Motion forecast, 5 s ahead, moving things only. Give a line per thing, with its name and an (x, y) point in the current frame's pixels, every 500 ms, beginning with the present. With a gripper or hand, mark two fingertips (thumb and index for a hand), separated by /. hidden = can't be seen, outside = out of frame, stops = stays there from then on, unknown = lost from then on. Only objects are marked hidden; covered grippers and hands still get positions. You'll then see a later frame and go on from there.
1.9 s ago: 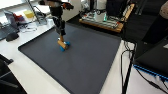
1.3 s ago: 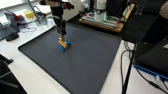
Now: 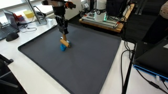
wooden hand roller: (65, 41) (66, 41) (66, 41) (66, 41) (66, 41) (66, 41) (66, 41) (66, 41) (68, 39) (70, 37) (72, 36)
gripper: (62, 30)/(65, 32) (63, 30)/(66, 31) (63, 30)/(66, 31) (63, 30)/(66, 32) (65, 30)/(68, 32) (66, 30)/(69, 33) (66, 30)/(69, 32) (66, 30)/(69, 32) (66, 29)/(69, 31) (67, 27)/(70, 29) (69, 27)/(72, 28)

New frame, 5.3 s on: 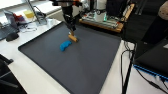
wooden hand roller: (73, 36) (74, 34) (72, 31) (67, 32) (62, 32) (58, 33) (59, 34) (60, 35) (59, 35) (57, 35) (58, 36)
gripper: (70, 26)/(73, 28) (70, 24)/(73, 25) (69, 19)/(72, 21) (62, 15)/(63, 16) (59, 17)/(58, 19) (63, 21)/(61, 24) (61, 21)/(59, 23) (65, 24)/(63, 26) (64, 27)/(61, 29) (65, 29)/(62, 32) (66, 30)/(64, 33)

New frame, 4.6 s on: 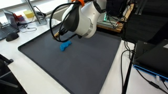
wooden hand roller: (57, 35) (58, 36) (58, 38) (58, 39) (58, 39) (55, 34) (55, 32) (55, 30) (55, 29) (57, 31) (58, 33)
human hand: outside outside outside outside outside outside outside outside outside (132, 1)/(129, 4) (127, 3)/(123, 8)
gripper: (65, 29)/(62, 32) (66, 31)/(64, 34) (66, 32)/(64, 36) (66, 33)/(64, 37) (65, 32)/(63, 36) (61, 23)/(58, 26) (60, 19)/(57, 21) (57, 16)/(53, 18) (55, 15)/(52, 17) (57, 19)/(54, 20) (58, 21)/(54, 23)

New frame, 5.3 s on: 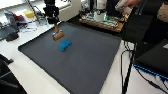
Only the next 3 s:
wooden hand roller: (58, 33) (58, 33) (58, 33) (58, 33) (58, 27) (61, 23) (67, 22)
gripper: (57, 21)/(53, 22) (57, 23)/(53, 24) (58, 24)/(55, 26) (58, 22)/(54, 23) (59, 15)/(55, 17) (63, 9)/(61, 10) (71, 7)/(72, 9)

